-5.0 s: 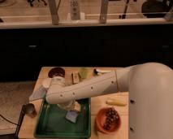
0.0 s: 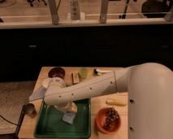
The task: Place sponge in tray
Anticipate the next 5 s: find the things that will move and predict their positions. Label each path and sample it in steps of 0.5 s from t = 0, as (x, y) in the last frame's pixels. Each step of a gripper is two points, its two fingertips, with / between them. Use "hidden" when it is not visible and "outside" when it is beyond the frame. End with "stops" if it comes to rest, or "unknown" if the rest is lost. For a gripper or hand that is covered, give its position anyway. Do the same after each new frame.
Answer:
robot's right gripper: (69, 113)/(67, 113) (69, 113)/(67, 113) (70, 113)/(66, 113) (70, 113)/(66, 113) (72, 113)/(65, 113) (73, 113)/(64, 113) (73, 113)/(64, 113) (73, 113)/(65, 113) (74, 113)/(66, 113) (71, 113)/(69, 113) (71, 114)/(69, 114)

